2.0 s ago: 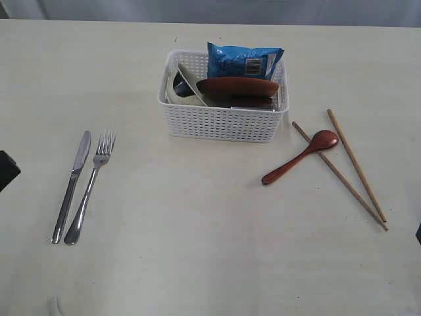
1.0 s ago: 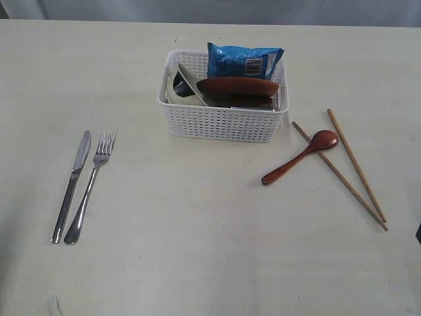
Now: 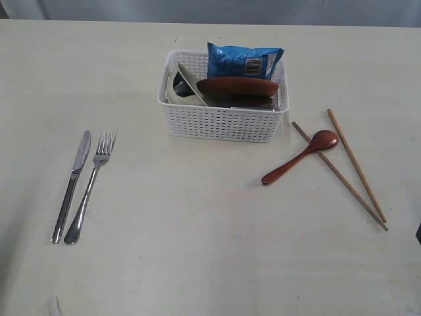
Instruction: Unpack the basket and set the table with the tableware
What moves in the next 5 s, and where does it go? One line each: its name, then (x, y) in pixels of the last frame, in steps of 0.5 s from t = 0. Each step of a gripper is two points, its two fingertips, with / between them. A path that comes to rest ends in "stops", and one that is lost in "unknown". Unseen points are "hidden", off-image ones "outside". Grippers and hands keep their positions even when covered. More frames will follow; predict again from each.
white ceramic bowl: (188, 89) (188, 89) (188, 89) (188, 89) (188, 89) (188, 89) (188, 89) (188, 89) (189, 90) (190, 91) (183, 78)
blue snack bag: (244, 66) (244, 66) (244, 66) (244, 66) (244, 66) (244, 66) (244, 66) (244, 66) (246, 67) (255, 67) (255, 66)
robot's right gripper: outside outside outside outside outside outside (189, 39)/(224, 42) (160, 74)/(188, 73) (162, 91)/(184, 89) (171, 90)/(174, 90) (158, 55)/(161, 55)

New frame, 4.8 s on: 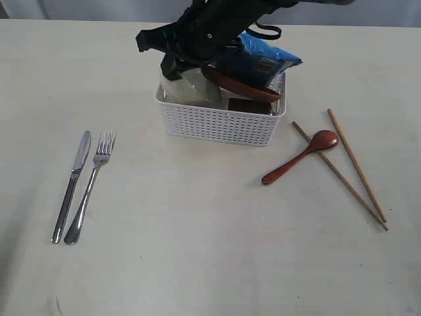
white ceramic bowl: (189, 86) (175, 68) (162, 39) (147, 111) (139, 158) (140, 169) (141, 179) (143, 184) (146, 186) stops
blue snack bag: (258, 61) (250, 74) (236, 76) stops
robot's right gripper: (165, 70)/(168, 70) (150, 46)/(153, 46) (138, 12)/(141, 13) (144, 83)/(147, 80) (109, 215)/(111, 211) (133, 217)/(134, 213) (131, 212)/(132, 207) (144, 235)/(149, 203) (187, 148)/(208, 121) (326, 164)/(328, 135) (325, 163)/(317, 139)

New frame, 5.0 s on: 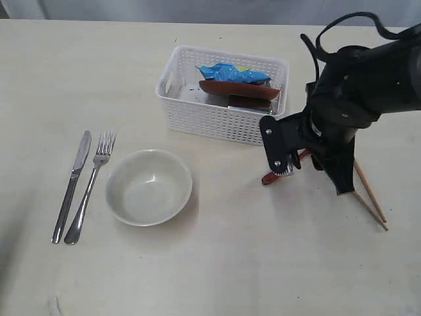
red-brown wooden spoon: (303, 155) (303, 155) (299, 154) (296, 143) (292, 124) (242, 129) (115, 135) (124, 141) (133, 147) (140, 152) (140, 164)
robot's right gripper: (325, 163)/(317, 139) (318, 163)/(308, 140) (313, 160)/(304, 140) (306, 154)/(303, 148) (311, 134)/(311, 127) (258, 132)/(259, 124) (127, 154)/(132, 147) (129, 158)/(135, 154) (137, 168)/(141, 165) (140, 167)/(149, 161) (142, 147)/(163, 131)

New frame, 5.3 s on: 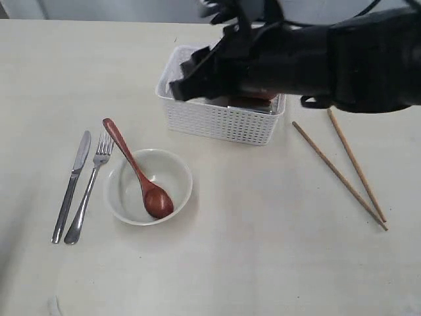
wooden chopstick: (357, 165) (357, 165) (357, 165) (357, 165) (357, 165) (360, 167) (350, 157) (281, 157) (162, 185) (136, 178) (135, 190)
robot's right gripper: (188, 70)/(215, 58) (312, 40)/(340, 34) (338, 90)/(358, 96) (344, 154)/(366, 153) (341, 151)/(363, 147) (352, 159)/(356, 159) (368, 130)/(372, 129) (272, 126)/(276, 127) (146, 173)/(151, 175) (137, 163)/(141, 165) (135, 181)/(140, 183)

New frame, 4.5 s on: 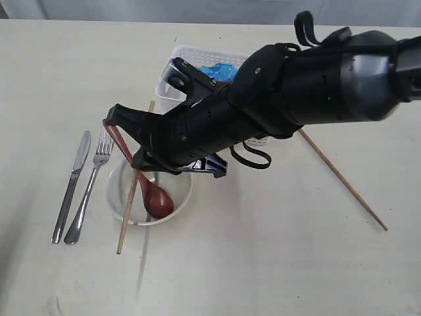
wooden chopstick: (136, 178) (135, 190) (132, 198) (127, 199) stops
wooden chopstick: (340, 176) (340, 176) (340, 176) (340, 176) (340, 176) (340, 176) (340, 176) (339, 175) (331, 172) (277, 168) (177, 171)
robot's right gripper: (137, 163)/(141, 165) (135, 181)/(140, 183) (135, 181)/(140, 183) (121, 175)/(150, 183) (184, 115)/(213, 121) (310, 168)/(339, 158) (325, 174)/(350, 160) (334, 179)/(337, 178) (336, 167)/(339, 166) (284, 150)/(287, 150) (164, 160)/(167, 161)

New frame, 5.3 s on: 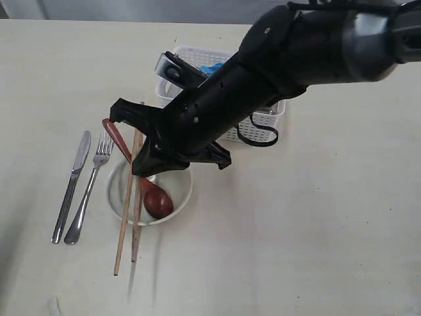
wooden chopstick: (138, 182) (141, 190) (143, 192) (137, 192) stops
robot's right gripper: (136, 170)/(140, 171) (142, 182)/(146, 183) (131, 179)/(155, 187) (115, 168)/(143, 176) (108, 128)/(138, 136) (264, 107)/(284, 87) (243, 105)/(261, 85) (242, 111)/(259, 92) (241, 74)/(242, 74) (196, 68)/(227, 47) (199, 78)/(227, 57)

